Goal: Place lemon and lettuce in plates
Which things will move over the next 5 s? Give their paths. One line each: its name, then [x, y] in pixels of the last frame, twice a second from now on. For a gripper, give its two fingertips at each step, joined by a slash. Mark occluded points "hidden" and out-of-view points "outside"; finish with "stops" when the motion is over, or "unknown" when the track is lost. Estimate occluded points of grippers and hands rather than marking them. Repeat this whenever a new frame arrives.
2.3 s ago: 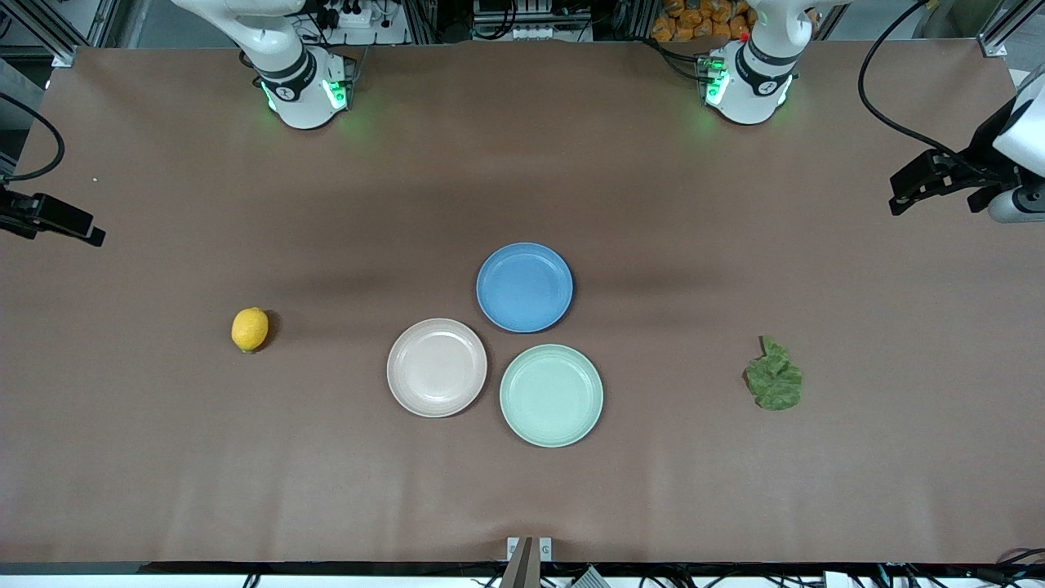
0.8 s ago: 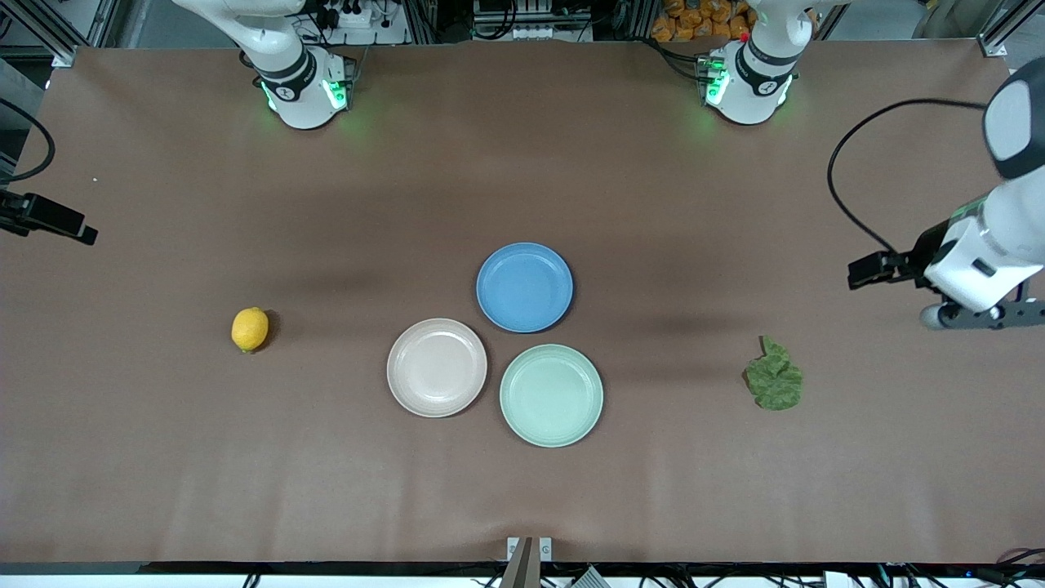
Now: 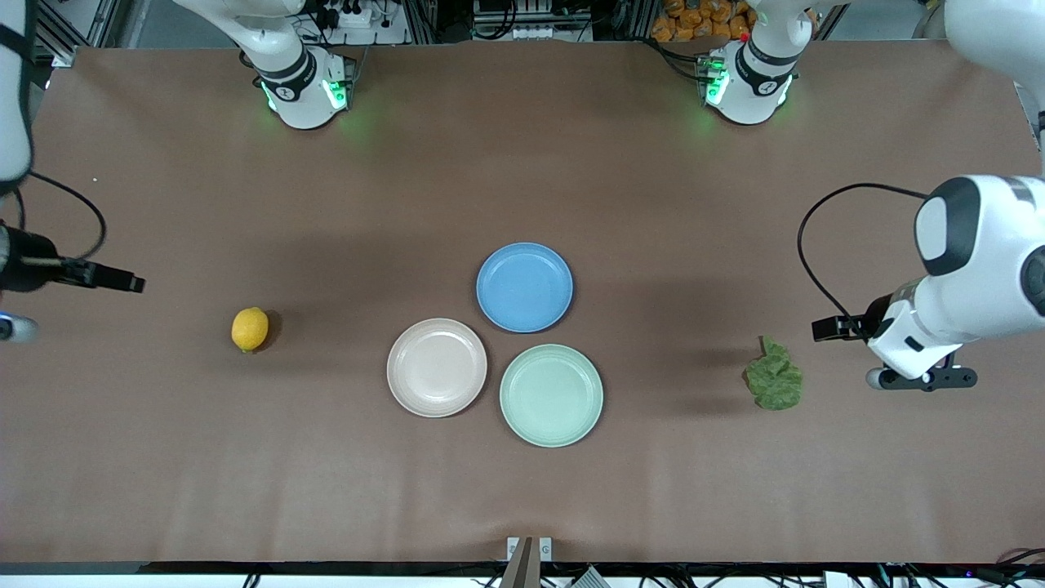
green lettuce leaf: [774, 377] [774, 377] [774, 377] [775, 378] [776, 378] [778, 379] [772, 385] [743, 379] [688, 373] [627, 376] [578, 383]
robot's left gripper: [817, 336]/[870, 334] [803, 351]/[853, 348] [783, 366]/[829, 364] [766, 370]/[809, 369] [762, 371]/[795, 370] [772, 372]/[786, 372] [776, 377]/[778, 377] [744, 370]/[746, 370] [687, 353]/[689, 353] [628, 355]/[630, 356] [574, 366]/[575, 367]
robot's right gripper: [88, 276]/[139, 284] [126, 299]/[173, 308] [172, 315]/[215, 322] [204, 324]/[244, 332] [218, 329]/[257, 337] [227, 330]/[264, 338] [236, 330]/[273, 340] [240, 328]/[275, 338] [247, 331]/[271, 337] stops

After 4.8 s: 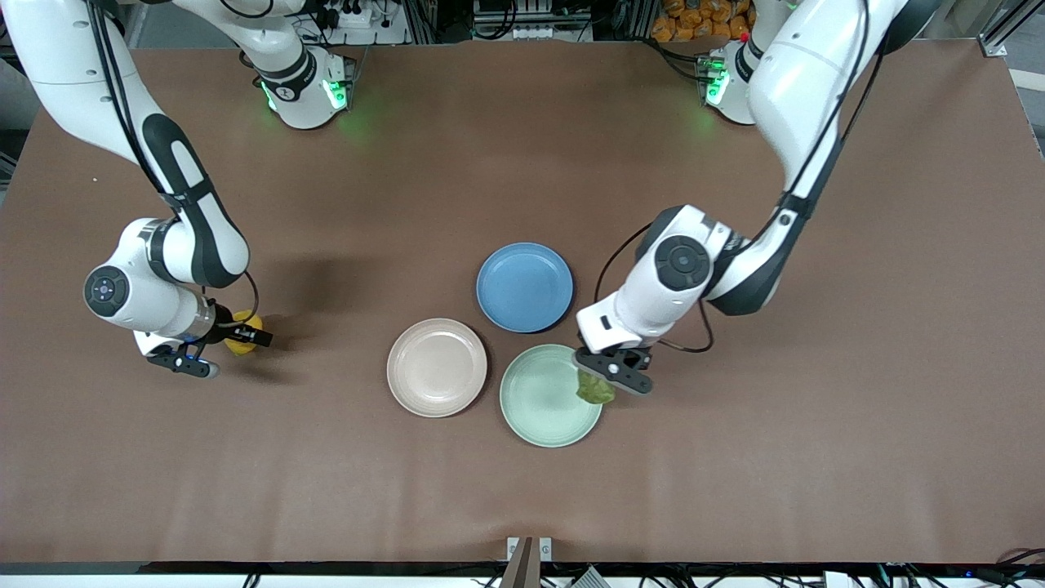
yellow lemon: [243, 332] [243, 341] [269, 357] [317, 370] [368, 382] [404, 385] [416, 388] [415, 392] stops
green lettuce leaf: [594, 382] [560, 384] [565, 393] stops
robot's left gripper: [599, 363]/[601, 364] [559, 367]/[560, 368] [545, 366]/[573, 379] [572, 377]/[618, 395] [671, 383]/[725, 395] [770, 372]/[827, 380] [846, 334]/[908, 337] [881, 289]/[950, 290] [897, 254]/[972, 254] [909, 230]/[983, 228] [909, 221]/[984, 220]
robot's right gripper: [241, 333]/[265, 340] [242, 341]/[267, 348] [267, 361]/[294, 365] [314, 375]/[342, 375] [362, 386]/[390, 386] [402, 387]/[430, 388] [413, 388]/[440, 389] [401, 388]/[442, 392] [384, 381]/[425, 388] [353, 373]/[395, 381] [282, 374]/[326, 380]

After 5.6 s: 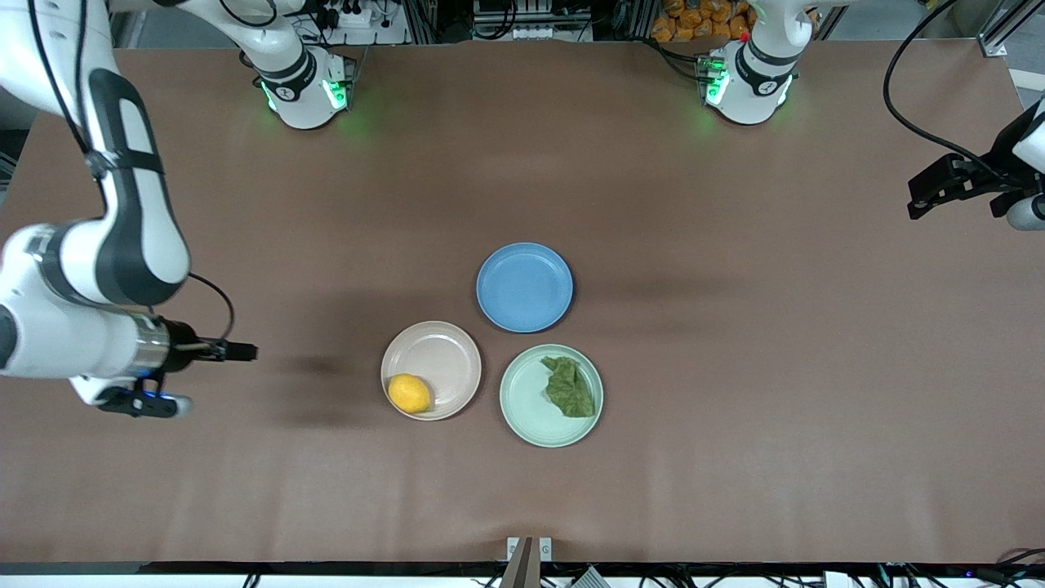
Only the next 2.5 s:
robot's right gripper: [207, 348]/[253, 352] [137, 317]/[186, 320] [88, 272]/[141, 276] [72, 228]/[130, 231] [41, 214]/[100, 220] [43, 215]/[102, 220]

